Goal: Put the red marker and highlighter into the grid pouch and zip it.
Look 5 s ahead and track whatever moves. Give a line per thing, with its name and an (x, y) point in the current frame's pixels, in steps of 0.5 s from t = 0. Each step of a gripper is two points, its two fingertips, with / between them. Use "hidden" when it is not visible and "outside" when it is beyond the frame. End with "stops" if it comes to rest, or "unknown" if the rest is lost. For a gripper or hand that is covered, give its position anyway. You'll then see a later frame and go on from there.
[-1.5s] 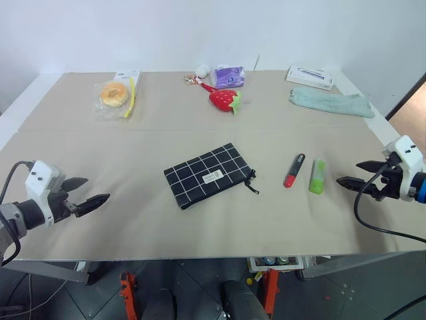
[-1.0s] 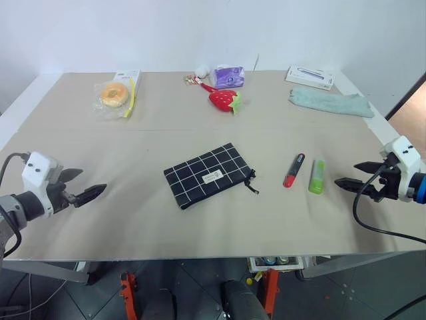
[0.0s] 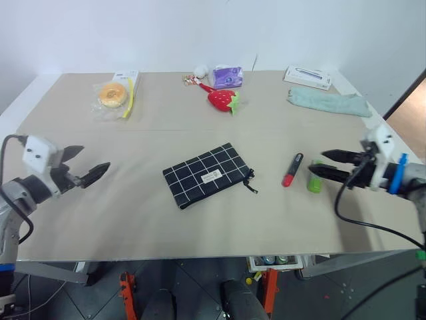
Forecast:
left gripper: (85, 147)/(111, 163) (125, 159)/(139, 179) (166, 171)/(167, 195) (188, 177)/(184, 199) (197, 182)/(194, 191) (201, 183)/(198, 187) stops
right gripper: (308, 167)/(321, 153) (278, 170)/(288, 161) (249, 173)/(254, 168) (237, 175)/(241, 171) (237, 176)/(240, 172) (240, 172)/(244, 168) (249, 160)/(262, 152) (241, 185)/(257, 171) (248, 180)/(251, 177) (232, 183)/(234, 180) (229, 187)/(231, 184)

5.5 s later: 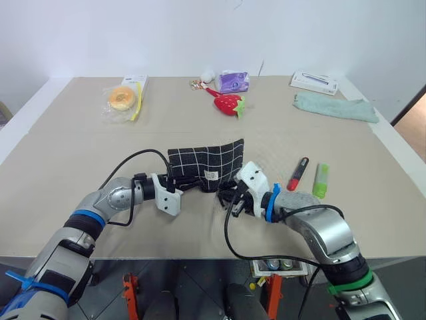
black grid pouch: (206, 167) (208, 167) (208, 167) (208, 169) (209, 172) (208, 174) (209, 171) (208, 171) (211, 170) (213, 168) (215, 167)
left gripper: (202, 179)/(200, 183) (207, 177)/(206, 181) (206, 178)/(206, 181) (206, 178)/(205, 182) (207, 178)/(206, 182) (210, 175)/(209, 179) (209, 172)/(208, 176) (204, 162)/(205, 166) (206, 166)/(206, 170) (206, 170)/(206, 174) (206, 173)/(206, 177)
right gripper: (218, 194)/(220, 191) (219, 193)/(222, 191) (231, 182)/(234, 179) (225, 187)/(228, 184) (216, 195)/(218, 192) (214, 195)/(216, 193) (219, 191)/(222, 187) (215, 185)/(228, 173) (234, 180)/(253, 168) (259, 169)/(281, 161) (274, 168)/(299, 163)

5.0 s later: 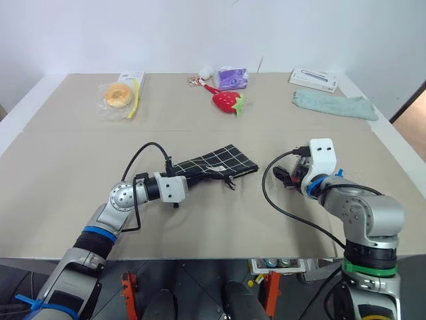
black grid pouch: (215, 167) (216, 167) (216, 166) (216, 166) (217, 166) (213, 166) (204, 165) (203, 164) (220, 162) (225, 154) (229, 153)
red and black marker: (294, 171) (294, 165) (281, 164) (269, 179) (258, 179) (231, 175) (213, 171) hidden (223, 167) (225, 155) (230, 154)
left gripper: (206, 173)/(206, 177) (207, 173)/(207, 177) (208, 172)/(208, 176) (209, 172)/(209, 176) (209, 172)/(209, 176) (208, 171)/(208, 175) (203, 165)/(204, 169) (202, 163)/(203, 167) (207, 165)/(208, 169) (205, 157)/(206, 161) (206, 155)/(207, 159)
right gripper: (274, 168)/(299, 163) (283, 170)/(299, 167) (287, 173)/(292, 167) (282, 189)/(285, 179) (271, 188)/(274, 179) (244, 185)/(246, 175) (225, 181)/(227, 172) (216, 179)/(221, 167) (236, 176)/(248, 151) (311, 165)/(337, 160) (308, 181)/(333, 177)

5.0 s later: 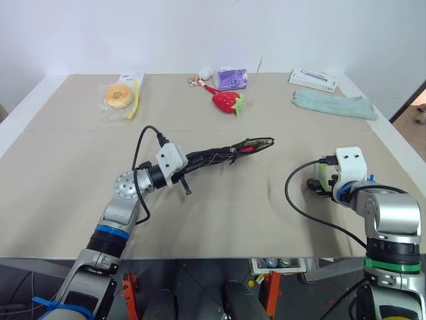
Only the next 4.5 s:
black grid pouch: (229, 153) (229, 154) (229, 154) (234, 158) (233, 157) (235, 158) (234, 159) (233, 159) (233, 161) (231, 169)
green highlighter: (323, 177) (298, 152) (268, 148) (267, 156) (244, 158) hidden (241, 157) hidden hidden hidden
left gripper: (206, 155)/(207, 159) (206, 156)/(207, 160) (207, 157)/(208, 161) (211, 159)/(212, 163) (212, 158)/(214, 162) (213, 158)/(214, 162) (213, 158)/(214, 162) (213, 158)/(214, 162) (213, 159)/(215, 164) (215, 163)/(217, 176)
right gripper: (308, 181)/(333, 177) (298, 164)/(307, 155) (270, 158)/(276, 144) (266, 163)/(266, 149) (242, 164)/(242, 151) (242, 159)/(248, 118) (234, 171)/(240, 143) (245, 156)/(245, 152) (276, 148)/(279, 141) (290, 143)/(305, 123)

